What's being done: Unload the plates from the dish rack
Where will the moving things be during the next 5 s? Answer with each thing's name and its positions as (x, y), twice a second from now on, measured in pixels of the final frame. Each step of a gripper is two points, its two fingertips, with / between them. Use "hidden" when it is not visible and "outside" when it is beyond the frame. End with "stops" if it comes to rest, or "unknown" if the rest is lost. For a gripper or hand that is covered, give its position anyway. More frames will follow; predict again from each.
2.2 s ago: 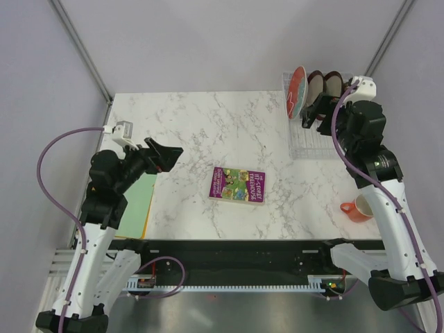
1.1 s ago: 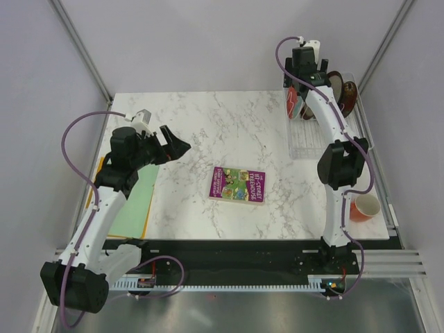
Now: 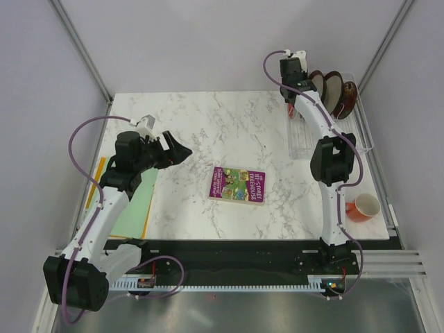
red and teal plate: (295, 92) hidden (291, 75) (245, 110) (233, 122) (229, 122) (223, 128) (211, 125) (200, 117) (200, 118) (198, 120)
robot's left gripper: (174, 155)/(190, 151) (174, 156)/(191, 152) (179, 149)/(195, 146) (193, 131)/(203, 128) (203, 129)/(207, 125) (211, 126)/(213, 123) (211, 121)/(211, 121) (194, 118)/(194, 118) (187, 112)/(187, 112) (184, 121)/(190, 115) (179, 124)/(191, 112)
robot's right gripper: (304, 91)/(304, 91) (301, 87)/(301, 87) (308, 68)/(308, 68) (265, 106)/(265, 106) (255, 120)/(255, 120) (248, 127)/(248, 127) (246, 127)/(250, 128) (272, 78)/(293, 84) (289, 80)/(309, 87) (308, 77)/(331, 81) (316, 86)/(338, 87)

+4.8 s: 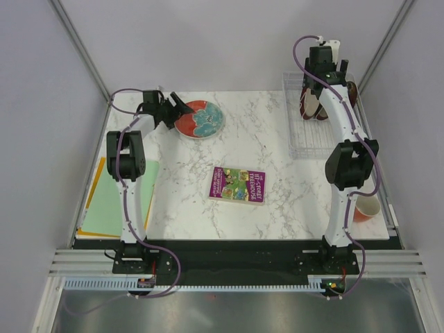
cream plate with dark red rim: (313, 95) (313, 95) (313, 95) hidden hidden hidden (247, 108) (238, 108) (231, 115) (225, 121) (204, 115)
robot's left gripper: (182, 122)/(192, 111) (172, 127)/(185, 115) (174, 137)/(190, 127) (179, 130)/(195, 121) (185, 134)/(202, 125) (192, 132)/(207, 123) (208, 116)/(216, 108) (212, 119)/(217, 111) (218, 114)/(218, 111) (213, 119)/(213, 118) (177, 109)/(178, 108)
robot's right gripper: (315, 83)/(338, 85) (315, 89)/(335, 89) (322, 90)/(325, 90) (318, 88)/(320, 87) (321, 85)/(323, 84) (332, 74)/(335, 74) (267, 98)/(270, 98) (253, 105)/(255, 106) (249, 112)/(251, 113) (243, 101)/(262, 106) (264, 90)/(285, 95)

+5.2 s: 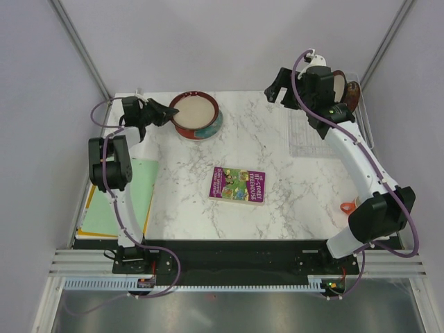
cream plate with dark red rim: (194, 111) (195, 121) stops
cream plate with dark red rim: (332, 94) (332, 94) hidden hidden hidden (332, 94) (331, 94) (328, 94) hidden hidden (305, 72)
robot's left gripper: (177, 112)/(178, 111) (179, 121)/(179, 120) (177, 122)/(184, 112) (177, 126)/(189, 113) (172, 128)/(189, 119) (169, 135)/(188, 127) (176, 129)/(195, 121) (181, 133)/(200, 126) (185, 133)/(204, 126) (187, 132)/(206, 125) (201, 126)/(216, 119)
robot's right gripper: (267, 91)/(289, 96) (275, 93)/(296, 98) (281, 93)/(304, 97) (303, 88)/(329, 91) (320, 90)/(345, 92) (335, 90)/(358, 93) (335, 97)/(352, 100) (340, 97)/(341, 97) (335, 94)/(336, 94) (349, 83)/(351, 83) (317, 76)/(320, 76)

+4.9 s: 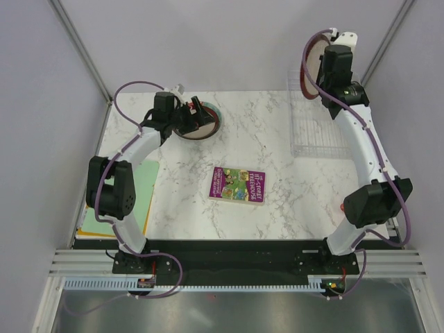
cream plate with dark red rim: (315, 67) (261, 98) (243, 100) (242, 107) (230, 110) (197, 113) (194, 117) (195, 119) stops
robot's left gripper: (199, 127)/(214, 120) (212, 115)/(222, 107) (222, 116)/(227, 109) (225, 107)/(225, 106) (221, 111)/(222, 110) (180, 115)/(182, 113) (180, 119)/(182, 117) (177, 126)/(186, 115) (175, 126)/(187, 114) (163, 130)/(180, 121) (178, 128)/(196, 120)
robot's right gripper: (328, 75)/(330, 75) (276, 104)/(278, 105) (260, 107)/(262, 108) (257, 113)/(259, 114) (254, 111)/(271, 118) (265, 103)/(284, 108) (270, 106)/(290, 112) (284, 102)/(304, 108) (306, 90)/(330, 96) (332, 83)/(359, 89) (358, 89)/(377, 95)

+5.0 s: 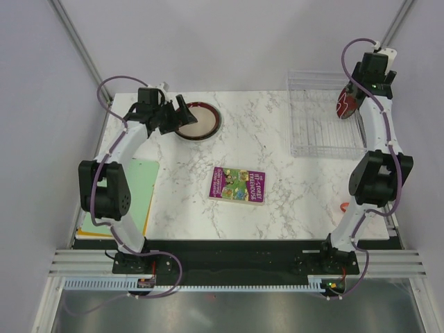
small red floral plate: (349, 100) (349, 100) (349, 100) (349, 100) (348, 100) (345, 99) (346, 96) (352, 86) (329, 85) (281, 93) (237, 116)
robot's left gripper: (178, 128)/(196, 120) (189, 130)/(204, 123) (192, 135)/(206, 127) (192, 137)/(207, 130) (194, 138)/(209, 131) (195, 141)/(210, 133) (195, 142)/(210, 134) (195, 144)/(210, 136) (199, 136)/(212, 129) (206, 122)/(215, 114) (216, 115)/(222, 108)
robot's right gripper: (358, 89)/(377, 95) (357, 94)/(372, 100) (352, 99)/(364, 105) (351, 97)/(361, 102) (355, 101)/(357, 102) (352, 100)/(355, 100) (352, 97)/(355, 97) (363, 86)/(366, 86) (337, 75)/(340, 76) (289, 95)/(292, 95) (243, 117)/(246, 117)

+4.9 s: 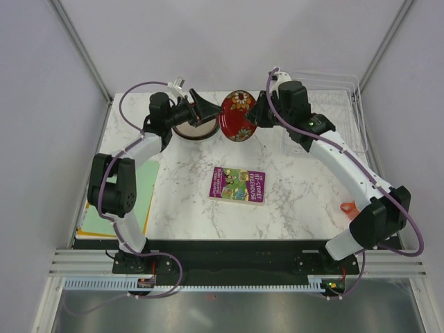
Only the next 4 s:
small red floral plate: (239, 116) (230, 114) (226, 116) (224, 119) (204, 111) (197, 118) stops
robot's left gripper: (215, 116)/(222, 108) (220, 109)/(220, 109) (216, 111)/(216, 111) (214, 116)/(214, 116) (191, 108)/(191, 108) (185, 118)/(185, 118) (182, 119)/(185, 115) (174, 119)/(186, 109) (177, 122)/(197, 118)
robot's right gripper: (247, 116)/(250, 116) (237, 116)/(240, 116) (233, 117)/(236, 117) (237, 108)/(251, 110) (253, 110)/(268, 114) (255, 114)/(270, 117) (255, 119)/(270, 122) (257, 121)/(273, 124) (276, 126)/(298, 128)

